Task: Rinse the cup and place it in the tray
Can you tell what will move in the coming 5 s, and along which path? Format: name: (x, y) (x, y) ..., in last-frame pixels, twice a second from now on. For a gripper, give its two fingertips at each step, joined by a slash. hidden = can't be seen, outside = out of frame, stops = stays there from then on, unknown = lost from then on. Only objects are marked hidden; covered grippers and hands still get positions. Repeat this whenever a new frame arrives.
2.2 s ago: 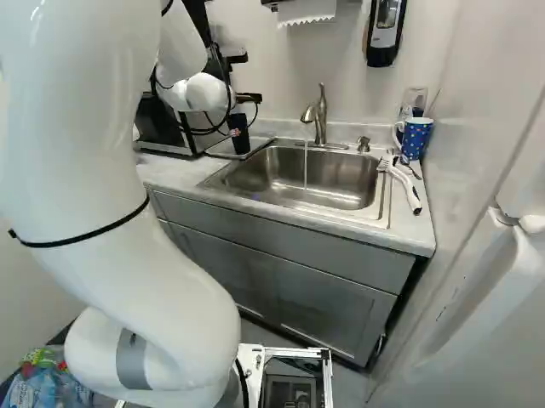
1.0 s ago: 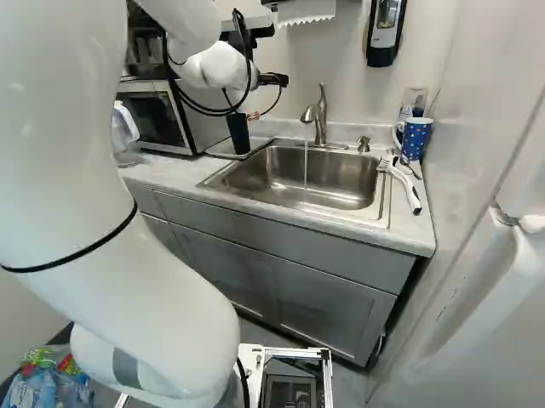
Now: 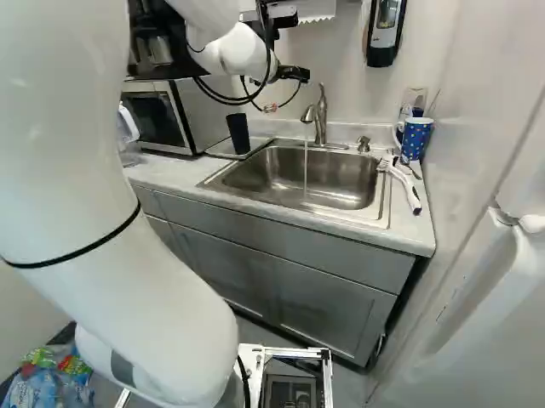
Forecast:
black robot gripper: (267, 76)/(307, 76) (277, 67)/(316, 68) (284, 64)/(322, 66) (288, 64)/(326, 66) (288, 68)/(325, 69) (287, 72)/(325, 72) (284, 80)/(322, 78) (281, 88)/(319, 85) (274, 88)/(313, 85) (267, 86)/(307, 83) (258, 93)/(299, 91)

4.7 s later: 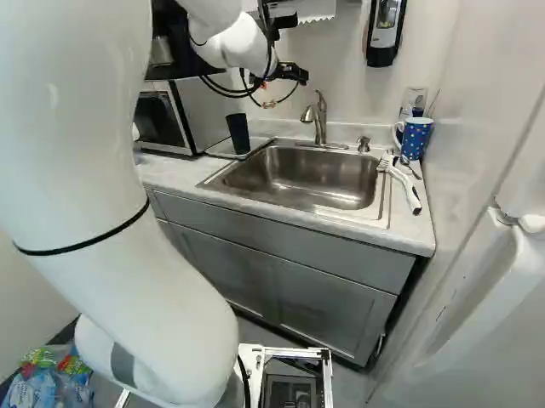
black robot gripper: (264, 86)/(304, 82) (254, 97)/(295, 96) (243, 109)/(287, 109) (248, 118)/(295, 123) (258, 122)/(305, 127) stops

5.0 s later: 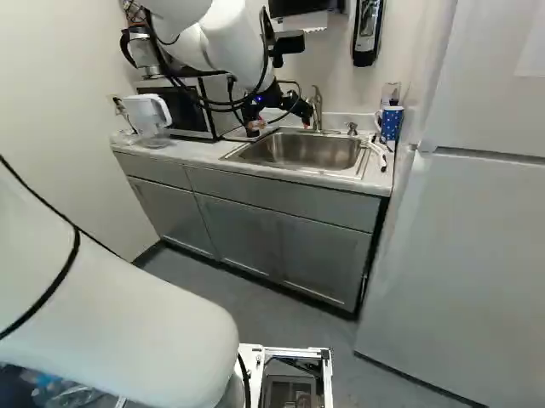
black robot gripper: (259, 122)/(306, 127) (259, 122)/(306, 127) (259, 122)/(306, 128) (259, 122)/(306, 128) (260, 123)/(306, 129) (259, 130)/(302, 135) (255, 141)/(298, 143) (250, 151)/(291, 155) (243, 168)/(284, 171) (236, 180)/(278, 183) (230, 189)/(273, 193)

